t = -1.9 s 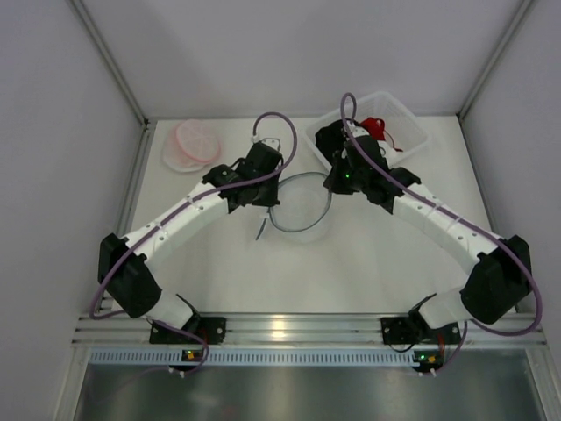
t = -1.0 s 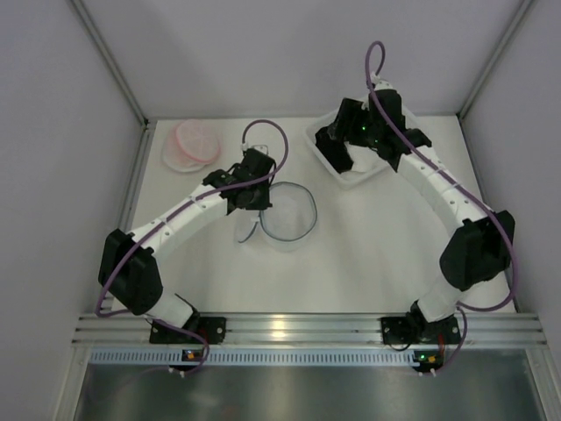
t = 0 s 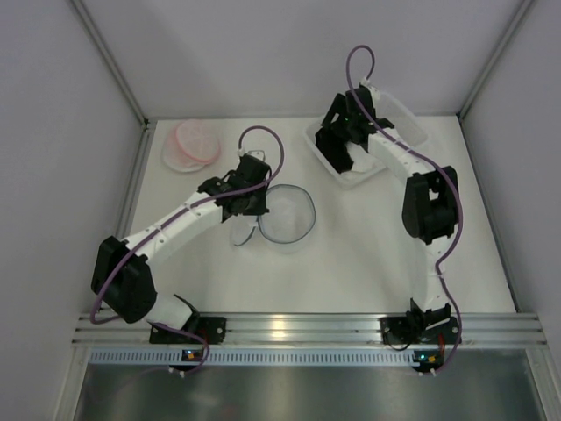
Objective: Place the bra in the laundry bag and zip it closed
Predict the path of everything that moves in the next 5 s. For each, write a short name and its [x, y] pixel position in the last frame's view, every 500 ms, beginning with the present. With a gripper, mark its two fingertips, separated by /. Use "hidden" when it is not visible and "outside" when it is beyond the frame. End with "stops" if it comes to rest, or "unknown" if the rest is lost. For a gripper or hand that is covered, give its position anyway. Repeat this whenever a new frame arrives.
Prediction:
black bra: [335, 147] [335, 147] [335, 147] [335, 147] [333, 141] [336, 124] [344, 127] [346, 147] [346, 167] [346, 179] [340, 169]
white mesh laundry bag with grey zipper: [280, 218] [277, 219] [275, 219] [273, 219] [274, 219] [279, 220] [279, 222] [266, 224] [259, 225] stops
robot's left gripper: [261, 208]/[262, 208] [258, 209]/[259, 209] [256, 210]/[257, 210] [254, 210]/[255, 210] [254, 209]/[254, 209] [262, 208]/[262, 208] [263, 210]/[263, 210] [246, 186]/[277, 191] [275, 139]/[301, 155] [315, 156]/[328, 185] [340, 159]/[340, 159]
robot's right gripper: [323, 121]/[343, 132] [319, 134]/[339, 145] [322, 124]/[340, 135] [320, 120]/[333, 128] [327, 130]/[327, 130] [342, 84]/[342, 84] [336, 102]/[336, 102] [349, 111]/[349, 111] [348, 137]/[348, 137] [345, 148]/[345, 148] [345, 149]/[345, 149]

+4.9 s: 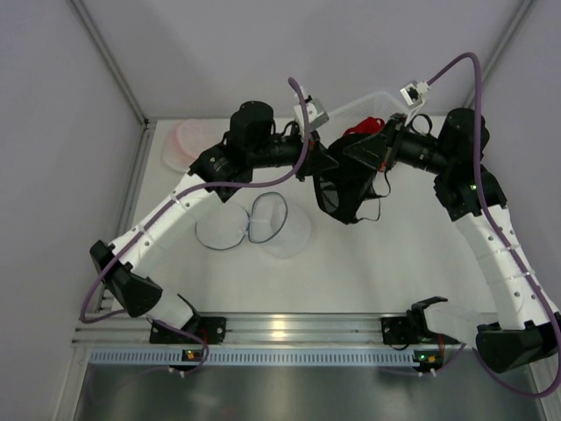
black bra: [346, 178] [321, 145] [289, 130] [305, 126] [314, 148] [313, 147] [304, 121] [287, 123] [238, 148] [226, 172] [253, 181]
robot's left gripper: [338, 161]/[339, 162] [325, 138]/[325, 138] [275, 107]/[275, 107] [306, 112]/[306, 112] [312, 140]/[312, 140] [310, 140]/[310, 140] [300, 116]/[300, 116] [281, 116]/[281, 116] [231, 143]/[231, 143] [224, 167]/[224, 167] [246, 171]/[246, 171]
robot's right gripper: [345, 149]/[345, 149] [362, 139]/[387, 135] [374, 155]/[404, 157] [358, 162]/[383, 156] [384, 165]/[413, 166] [343, 187]/[364, 175] [311, 180]/[332, 167] [295, 168]/[315, 163] [296, 191]/[319, 186] [290, 209]/[292, 209] [302, 209]/[302, 209]

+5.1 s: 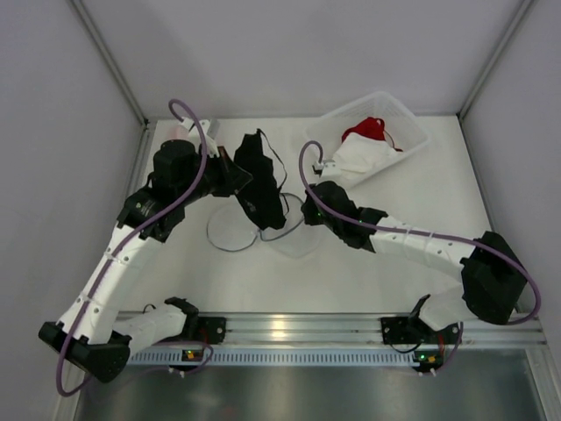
black bra: [259, 182] [264, 193] [274, 201] [288, 218] [290, 228] [295, 226] [298, 219] [297, 216] [295, 217] [295, 217] [296, 210]
white mesh laundry bag with grey zipper: [267, 225] [271, 224] [275, 224] [282, 225] [284, 231] [286, 232] [289, 224] [292, 217] [290, 217] [290, 217] [294, 210]
robot's left gripper: [251, 176]/[251, 176] [261, 188]/[261, 188] [268, 205]/[268, 205] [290, 223]/[290, 223] [286, 235]/[287, 235] [298, 223]/[298, 223] [304, 211]/[310, 212] [269, 204]/[296, 206] [219, 218]/[246, 208] [236, 215]/[243, 212] [228, 151]/[228, 151]
robot's right gripper: [303, 207]/[303, 207] [302, 202]/[302, 202] [303, 200]/[303, 200] [307, 198]/[307, 198] [316, 197]/[316, 197] [306, 200]/[306, 200] [312, 206]/[312, 206] [315, 206]/[315, 206] [314, 209]/[314, 209] [313, 210]/[313, 210] [321, 197]/[321, 197]

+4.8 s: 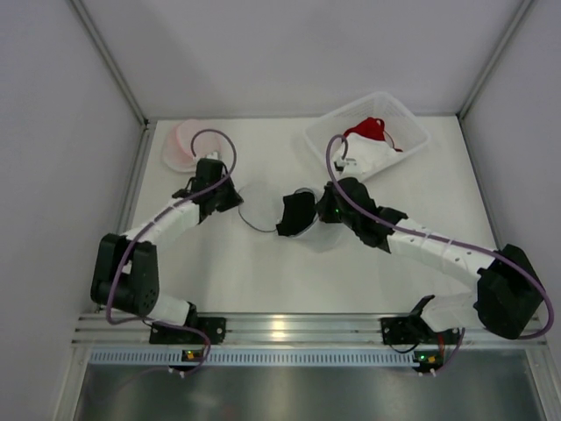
black bra: [297, 215] [295, 200] [290, 199] [290, 206] [297, 207] [301, 208] [304, 211] [304, 214] stops
white mesh laundry bag with grey zipper: [295, 216] [290, 199] [285, 196] [289, 205] [297, 206] [301, 205] [304, 208] [306, 214] stops
robot's left gripper: [241, 198]/[241, 198] [225, 136]/[225, 136] [231, 172]/[231, 172] [258, 173]/[258, 173] [285, 166]/[285, 166] [272, 169]/[272, 169] [271, 171]/[271, 171] [294, 183]/[315, 196] [228, 165]/[260, 161] [257, 196]/[279, 192] [275, 199]/[293, 197]
robot's right gripper: [317, 205]/[317, 205] [324, 190]/[324, 190] [315, 177]/[315, 177] [316, 200]/[316, 200] [319, 196]/[319, 196] [329, 199]/[329, 199] [325, 203]/[325, 203] [328, 211]/[328, 211] stops

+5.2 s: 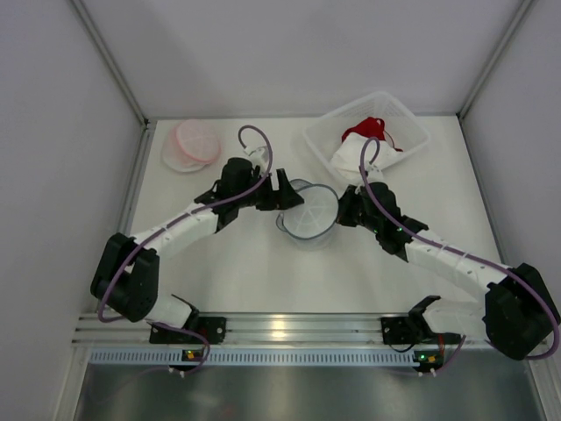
black bra: [306, 218] [306, 218] [306, 218] [301, 214] [296, 211] [290, 208] [303, 216] [312, 222] [313, 222] [317, 223] [307, 213]
white mesh laundry bag with grey zipper: [308, 215] [306, 216] [307, 216] [302, 212] [296, 208] [291, 204] [303, 215] [312, 223] [313, 223] [317, 224] [297, 213]
robot's left gripper: [283, 201]/[303, 200] [258, 189]/[285, 191] [259, 199]/[283, 199] [280, 207]/[289, 207] [281, 203]/[281, 203] [267, 186]/[267, 186] [245, 196]/[271, 193] [284, 204]/[312, 214] [293, 218]/[318, 229] [302, 223]/[302, 223] [248, 203]/[248, 203]
robot's right gripper: [328, 208]/[328, 208] [333, 209]/[333, 209] [334, 206]/[334, 206] [333, 206]/[333, 206] [335, 206]/[335, 206] [325, 208]/[325, 208] [335, 212]/[335, 212] [337, 209]/[337, 209] [338, 209]/[338, 209] [339, 209]/[339, 209] [343, 212]/[343, 212]

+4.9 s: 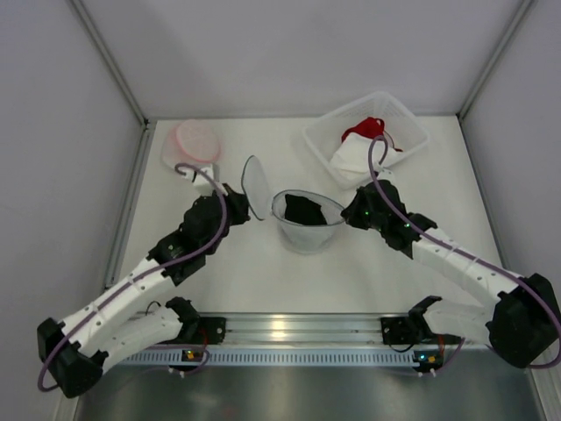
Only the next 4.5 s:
black bra: [305, 212] [317, 215] [319, 216] [320, 216] [321, 216] [322, 216] [318, 219] stops
white mesh laundry bag with grey zipper: [296, 212] [300, 222] [302, 224] [303, 224] [304, 224] [304, 225] [304, 229] [308, 239] [307, 236] [306, 233]
robot's left gripper: [251, 197]/[251, 197] [221, 223]/[245, 211] [249, 215]/[269, 211] [270, 221]/[282, 218] [273, 223]/[282, 221] [280, 225]/[280, 225] [286, 237]/[286, 237] [291, 262]/[294, 263] [292, 264]/[297, 265] [259, 242]/[284, 247]

